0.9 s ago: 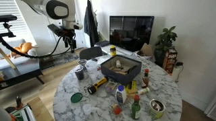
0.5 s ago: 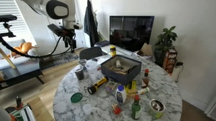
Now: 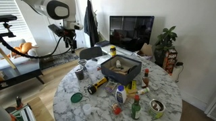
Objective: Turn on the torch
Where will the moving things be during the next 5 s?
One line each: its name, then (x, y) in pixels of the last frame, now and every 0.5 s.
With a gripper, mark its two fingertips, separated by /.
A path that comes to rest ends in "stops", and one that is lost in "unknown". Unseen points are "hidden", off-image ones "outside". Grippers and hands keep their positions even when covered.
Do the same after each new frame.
gripper: (74, 53)/(68, 48) (85, 65)/(79, 59) (93, 74)/(85, 69) (94, 75)/(87, 70) (98, 81)/(92, 76) (96, 81)/(94, 80) (95, 82)/(95, 82) (95, 83)/(95, 83) (96, 84)/(96, 84) stops

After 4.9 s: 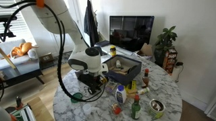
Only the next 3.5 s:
gripper: (96, 85)/(96, 85) (96, 84)/(96, 84) (96, 84)/(96, 84) (96, 84)/(95, 84) (96, 84)/(96, 84) (97, 82)/(97, 82) (99, 82)/(97, 80) (95, 85)/(88, 80)

